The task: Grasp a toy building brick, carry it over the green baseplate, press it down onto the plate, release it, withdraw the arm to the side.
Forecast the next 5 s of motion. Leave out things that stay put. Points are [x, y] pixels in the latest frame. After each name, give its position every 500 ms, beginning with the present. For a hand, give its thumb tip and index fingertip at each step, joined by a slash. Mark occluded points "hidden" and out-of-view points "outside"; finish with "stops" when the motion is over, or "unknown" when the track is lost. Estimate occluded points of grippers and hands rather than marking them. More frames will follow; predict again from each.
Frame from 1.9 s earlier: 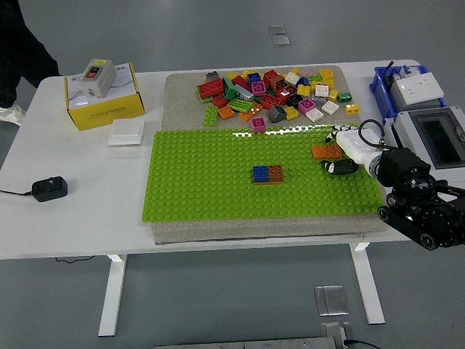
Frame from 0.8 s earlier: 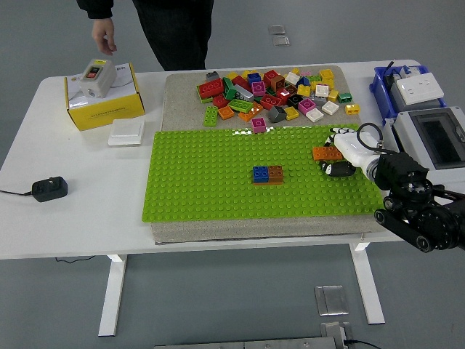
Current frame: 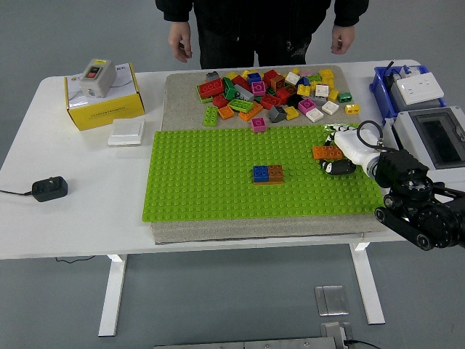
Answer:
human hand on the left: [190, 57]/[185, 62] [205, 53]/[201, 60] [200, 61]/[196, 68] stops
human hand on the right: [333, 52]/[338, 54] [333, 61]/[338, 63] [327, 60]/[332, 64] [323, 62]/[328, 65] stops

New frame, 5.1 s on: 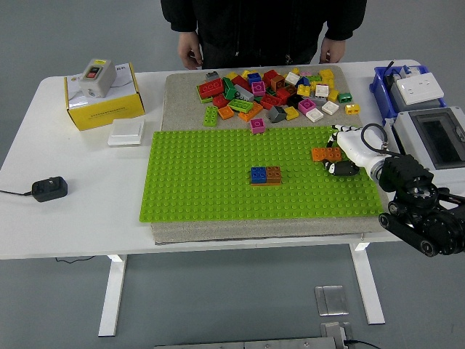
white and black robot hand: [324, 161]/[328, 147] [323, 161]/[328, 148] [323, 160]/[327, 146] [326, 151]/[326, 144] [329, 147]/[326, 143] [327, 148]/[324, 142] [325, 151]/[322, 140] [324, 161]/[324, 142] [324, 167]/[325, 144] stops
human hand on the left: [201, 63]/[197, 69] [201, 63]/[197, 69] [201, 63]/[197, 69] [201, 62]/[197, 69] [197, 65]/[195, 72] [193, 90]/[187, 103] [195, 119]/[183, 140] [193, 118]/[184, 140] stops
human hand on the right: [322, 62]/[327, 65] [322, 62]/[327, 65] [322, 62]/[327, 65] [321, 62]/[326, 65] [320, 62]/[325, 65] [319, 60]/[323, 62] [319, 55]/[323, 58] stops

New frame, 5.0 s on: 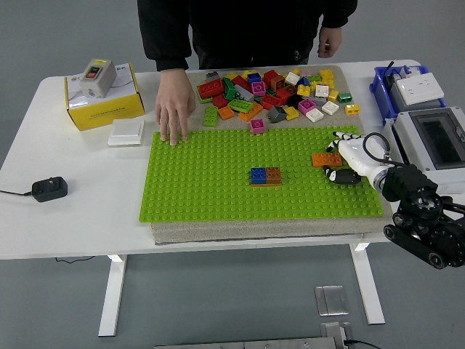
orange flat building brick: [327, 160] [327, 160] [327, 160] [328, 160] [328, 160] [329, 155] [316, 161] [304, 170] [299, 173] [296, 177] [296, 177]
white and black robot hand: [325, 167]/[328, 151] [323, 167]/[326, 151] [322, 167]/[325, 152] [322, 167]/[325, 152] [322, 167]/[325, 152] [323, 161]/[326, 147] [311, 168]/[313, 152] [299, 177]/[301, 161] [294, 180]/[296, 165] [291, 185]/[292, 169] [290, 185]/[292, 169]

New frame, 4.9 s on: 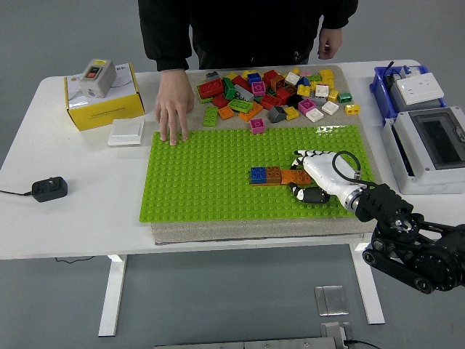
white and black robot hand: [291, 185]/[292, 169] [290, 185]/[291, 169] [290, 186]/[289, 166] [290, 182]/[288, 161] [294, 171]/[294, 152] [288, 184]/[293, 167] [290, 185]/[297, 172] [289, 186]/[296, 174] [288, 188]/[294, 175] [288, 172]/[294, 161] [325, 134]/[329, 127]
human hand on the left: [190, 114]/[185, 140] [190, 114]/[185, 140] [190, 114]/[185, 140] [190, 114]/[185, 140] [190, 114]/[185, 140] [190, 114]/[185, 140] [190, 114]/[185, 140] [189, 114]/[184, 141] [188, 115]/[183, 142] [189, 114]/[184, 141] [190, 76]/[184, 93]

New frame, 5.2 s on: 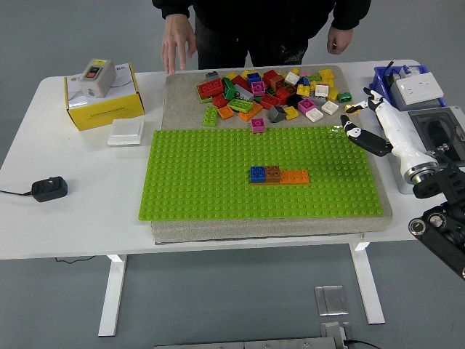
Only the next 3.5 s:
white and black robot hand: [343, 116]/[347, 111] [384, 115]/[387, 112] [341, 148]/[345, 143] [329, 168]/[331, 162] [341, 140]/[339, 136] [406, 97]/[401, 90] [457, 76]/[454, 65] [438, 78]/[435, 67]
human hand on the left: [190, 57]/[183, 69] [115, 15]/[111, 16] [99, 54]/[94, 62] outside outside outside outside outside
human hand on the right: [329, 51]/[333, 54] [253, 59]/[259, 63] outside outside outside outside outside outside

